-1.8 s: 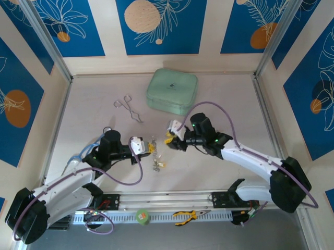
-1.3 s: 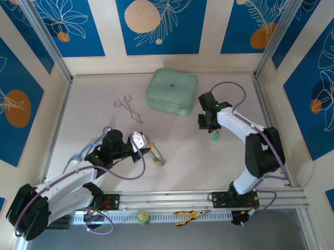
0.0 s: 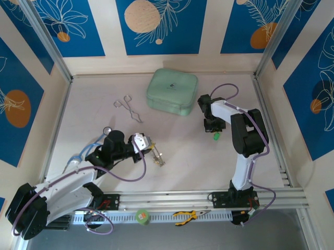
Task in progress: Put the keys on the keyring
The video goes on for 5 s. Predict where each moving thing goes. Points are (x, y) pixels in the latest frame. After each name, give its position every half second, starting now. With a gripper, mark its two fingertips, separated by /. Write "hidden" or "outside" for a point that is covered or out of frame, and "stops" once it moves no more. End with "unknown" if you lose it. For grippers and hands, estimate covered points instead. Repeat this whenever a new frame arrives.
key with green tag: (217, 135) hidden hidden (170, 140) (161, 145) (158, 145) (157, 145) (157, 145) (158, 146) stops
robot's right gripper: (218, 131)/(219, 131) (212, 125)/(212, 125) (186, 128)/(186, 128) (171, 138)/(171, 138) (160, 142)/(160, 142) (159, 142)/(159, 142) (159, 143)/(159, 142) (160, 141)/(160, 141) (164, 139)/(166, 133) (162, 147)/(163, 138) (160, 146)/(160, 144)

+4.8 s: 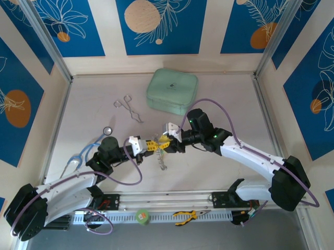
robot's right gripper: (160, 147)/(160, 141) (160, 146)/(160, 146) (160, 145)/(160, 145) (158, 149)/(158, 148) (162, 149)/(162, 142) (161, 146)/(161, 146) (161, 148)/(161, 143) (161, 149)/(161, 142) (160, 146)/(160, 146) stops

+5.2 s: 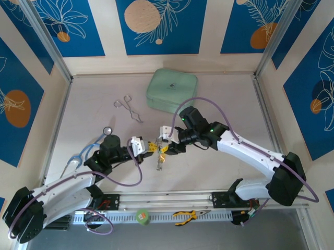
key with yellow tag: (162, 158) (162, 159) (162, 157) (162, 157) (162, 159) (161, 162) (162, 164) (164, 165) (164, 165) (161, 164) (161, 165)
robot's right gripper: (162, 150)/(162, 142) (163, 147)/(164, 140) (162, 147)/(163, 141) (162, 146)/(162, 145) (162, 147)/(162, 146) (161, 146)/(161, 142) (162, 146)/(162, 146) (160, 149)/(160, 149) (163, 149)/(163, 142) (161, 147)/(161, 144) (161, 148)/(161, 147)

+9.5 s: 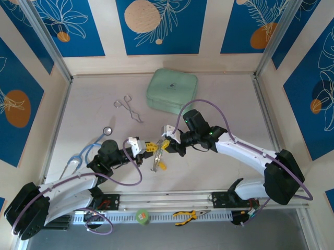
large metal keyring: (158, 156) (158, 156) (158, 157) (158, 157) (160, 156) (160, 156) (159, 155) (154, 153) (147, 149) (139, 146) (148, 151)
key with yellow tag: (162, 166) (162, 166) (161, 166) (161, 166) (162, 166) (162, 166) (162, 166) (158, 165) (149, 161) (140, 158) (143, 155)
robot's left gripper: (157, 147)/(157, 147) (157, 147)/(157, 147) (157, 147)/(157, 147) (157, 147)/(157, 147) (158, 147)/(158, 147) (158, 147)/(158, 147) (158, 147)/(158, 147) (157, 148)/(157, 148) (150, 135)/(158, 151) (108, 118)/(127, 124) (103, 120)/(124, 122)
robot's right gripper: (162, 148)/(162, 148) (162, 149)/(162, 143) (162, 148)/(162, 146) (161, 149)/(161, 148) (160, 150)/(160, 147) (163, 154)/(163, 147) (160, 153)/(160, 149) (162, 147)/(162, 147) (166, 147)/(166, 147) (145, 134)/(145, 134) (168, 156)/(168, 156)

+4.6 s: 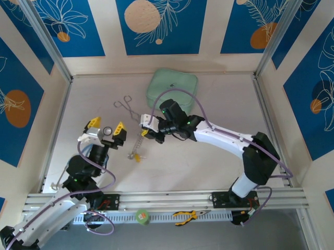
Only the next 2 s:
large metal keyring: (137, 145) (150, 152) (163, 160) (168, 163) (168, 163)
key with yellow tag: (138, 157) (144, 155) (149, 152) stops
robot's left gripper: (102, 118)/(121, 122) (104, 121)/(125, 123) (100, 125)/(122, 125) (90, 126)/(110, 126) (96, 123)/(115, 123)
robot's right gripper: (143, 133)/(143, 133) (174, 159)/(174, 158) (191, 154)/(193, 147) (209, 132)/(216, 130) (212, 120)/(219, 119)

